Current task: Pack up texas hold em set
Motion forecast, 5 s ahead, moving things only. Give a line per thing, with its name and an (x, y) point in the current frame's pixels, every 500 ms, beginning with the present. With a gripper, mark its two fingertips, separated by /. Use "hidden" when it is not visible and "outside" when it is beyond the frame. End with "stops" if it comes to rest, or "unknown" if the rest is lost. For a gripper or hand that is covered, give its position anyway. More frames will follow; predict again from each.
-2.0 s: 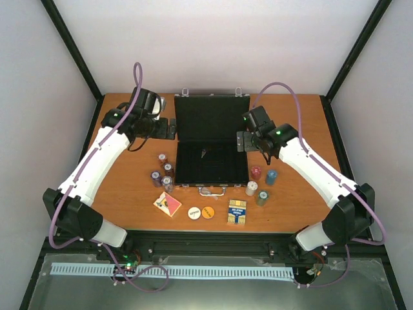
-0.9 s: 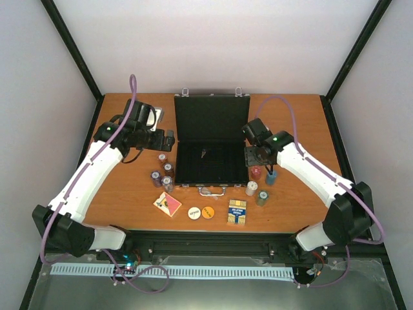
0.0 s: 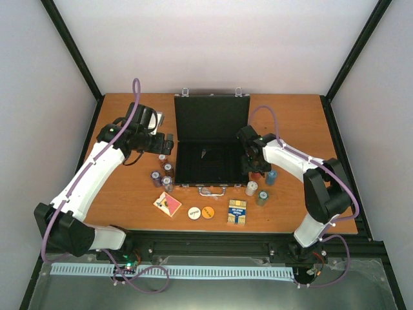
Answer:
red poker chip stack: (256, 172) (256, 172) (255, 174) (255, 174) (256, 164) hidden hidden hidden (239, 160) stops
robot's left gripper: (149, 142)/(174, 145) (149, 144)/(173, 148) (149, 147)/(173, 151) (149, 148)/(173, 151) (149, 150)/(173, 153) (149, 150)/(173, 154) (149, 150)/(173, 154) (149, 152)/(173, 155) (149, 155)/(172, 159) stops
robot's right gripper: (247, 170)/(262, 168) (250, 170)/(265, 168) (249, 170)/(265, 168) (251, 170)/(259, 169) (252, 163)/(261, 161) (241, 146)/(250, 144) (238, 143)/(246, 142) (234, 153)/(246, 151) (232, 152)/(254, 150) (258, 172)/(279, 172) (264, 177)/(281, 177)

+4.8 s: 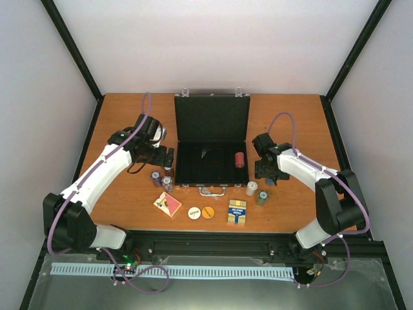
blue poker chip stack: (271, 178) (271, 178) hidden (245, 170) (243, 171) hidden hidden hidden (241, 172) stops
robot's left gripper: (150, 157)/(173, 160) (150, 158)/(173, 161) (150, 159)/(173, 163) (150, 160)/(174, 164) (151, 161)/(174, 164) (150, 161)/(174, 164) (150, 163)/(173, 166) stops
robot's right gripper: (262, 174)/(282, 175) (266, 177)/(275, 178) (262, 165)/(271, 166) (244, 167)/(253, 166) (239, 170)/(247, 169) (239, 163)/(247, 161) (234, 169)/(245, 167) (232, 171)/(252, 167) (236, 169)/(256, 165) (242, 190)/(258, 187) (246, 189)/(255, 187)

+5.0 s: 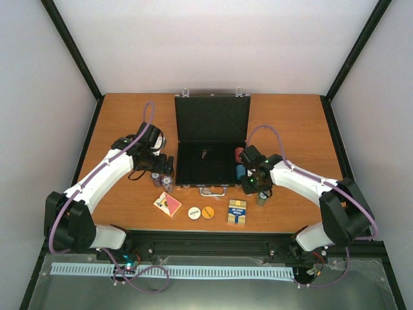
white poker chip stack: (252, 189) hidden hidden hidden hidden (230, 158) (230, 158) (230, 158) (230, 158) (230, 158) hidden
robot's right gripper: (246, 189)/(255, 187) (243, 161)/(252, 159) (229, 154)/(238, 153) (226, 152)/(235, 151) (221, 154)/(243, 149) (246, 184)/(269, 181) (254, 197)/(270, 197) (258, 196)/(268, 196) (240, 166)/(249, 166) (229, 164)/(238, 163) (227, 163)/(236, 161)

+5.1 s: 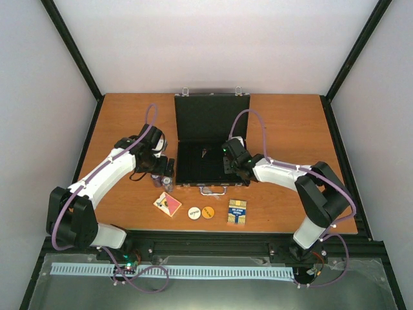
blue and yellow card deck: (237, 212) (237, 212) (237, 212) (237, 212) (237, 212) (237, 212) (237, 212) (237, 208) (232, 195) hidden hidden
robot's right gripper: (227, 160)/(236, 159) (218, 168)/(238, 164) (214, 156)/(238, 151) (228, 191)/(253, 186) (227, 206)/(252, 203) (227, 208)/(252, 208) (226, 211)/(249, 211) (231, 210)/(247, 209) (213, 180)/(228, 172) (210, 165)/(219, 152) (208, 169)/(214, 154)

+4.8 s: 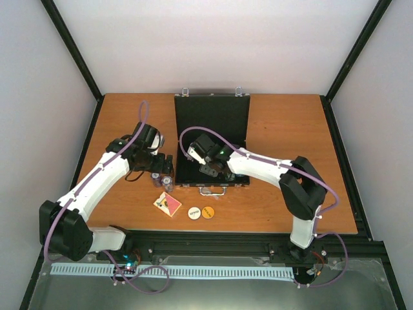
robot's left gripper: (149, 165)/(173, 167) (149, 166)/(173, 168) (149, 166)/(173, 168) (150, 166)/(173, 168) (150, 167)/(173, 169) (150, 167)/(173, 169) (149, 157)/(173, 158) (124, 135)/(150, 129) (92, 141)/(122, 130) (86, 144)/(116, 131) (90, 147)/(119, 134)
robot's right gripper: (208, 166)/(214, 152) (209, 174)/(215, 157) (206, 174)/(216, 154) (193, 153)/(212, 143) (192, 170)/(211, 165) (193, 163)/(213, 156) (194, 178)/(214, 166) (177, 197)/(194, 179) (168, 211)/(182, 193) (160, 217)/(173, 198) (158, 215)/(173, 197)

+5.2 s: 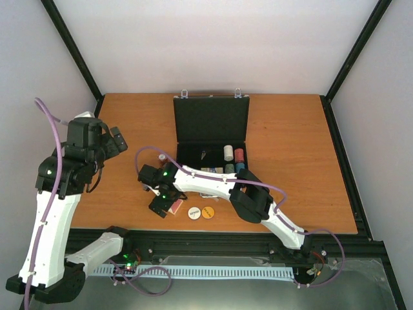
red and cream card deck: (170, 203) (170, 203) (170, 203) (171, 203) (177, 195) (203, 168) hidden hidden hidden (210, 154) (210, 154)
robot's left gripper: (89, 146)/(118, 134) (90, 147)/(119, 134) (92, 148)/(121, 136) (92, 148)/(121, 136) (92, 148)/(121, 136) (97, 146)/(125, 135) (101, 146)/(129, 135) (104, 144)/(132, 134) stops
robot's right gripper: (159, 214)/(174, 195) (161, 214)/(175, 194) (163, 214)/(176, 195) (165, 211)/(174, 199) (166, 206)/(174, 192) (204, 165)/(212, 151) (213, 158)/(217, 144) (211, 154)/(216, 140) (208, 159)/(214, 142) (205, 157)/(216, 138) (192, 147)/(212, 137)

